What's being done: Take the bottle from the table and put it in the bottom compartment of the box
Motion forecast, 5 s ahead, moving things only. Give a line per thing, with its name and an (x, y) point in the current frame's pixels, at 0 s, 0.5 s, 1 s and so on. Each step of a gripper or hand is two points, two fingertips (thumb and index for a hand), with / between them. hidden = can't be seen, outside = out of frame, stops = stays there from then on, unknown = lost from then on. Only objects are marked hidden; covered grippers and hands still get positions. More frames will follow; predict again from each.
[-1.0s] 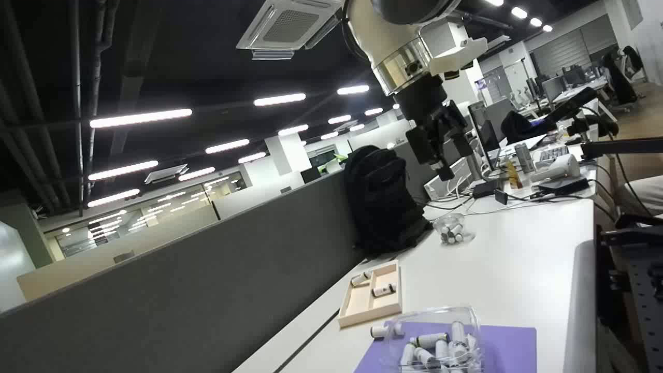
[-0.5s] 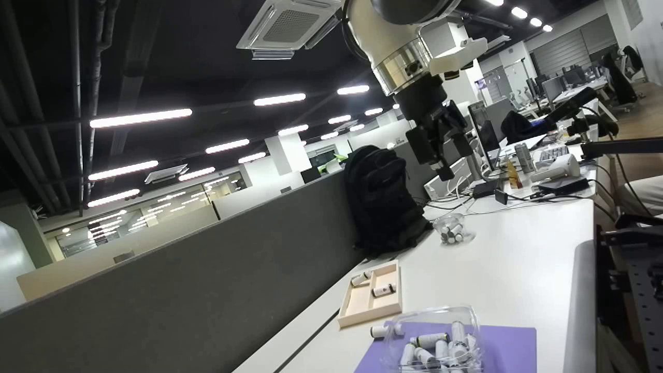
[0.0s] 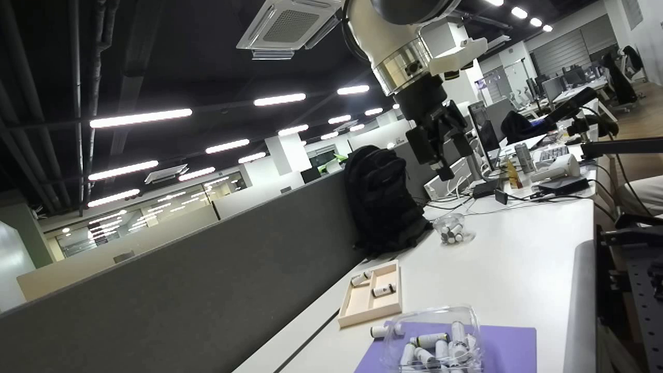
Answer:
small white bottle with dark cap: (385, 331) (385, 331) (385, 331) (385, 331) (385, 331) (385, 331) (385, 331) (386, 331) (385, 328) (372, 310) (368, 301)
gripper: (464, 156)/(447, 178) (436, 172)/(417, 190) (396, 205)/(384, 216) (388, 235)/(379, 249) (387, 244)/(379, 262) (389, 262)/(377, 280) (389, 290)/(376, 310) (394, 311)/(384, 332) (393, 324)/(389, 335) (380, 316)/(377, 322) (370, 286)/(366, 290)

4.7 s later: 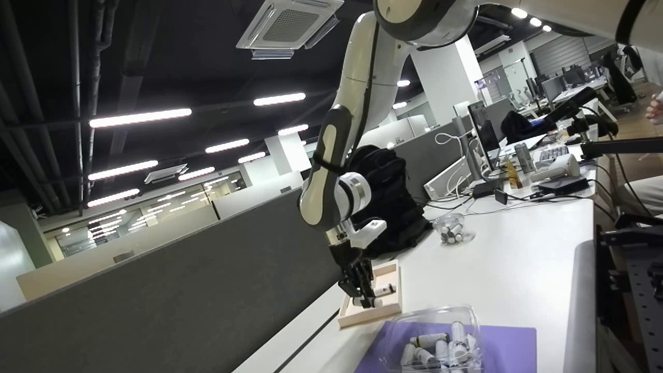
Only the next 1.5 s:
human hand: (656, 96)/(651, 103) (656, 105)/(648, 110) (656, 114)/(646, 118) (657, 121)/(644, 124)
gripper: (372, 300)/(368, 305) (373, 282)/(367, 286) (377, 289)/(371, 293) (381, 290)/(366, 297)

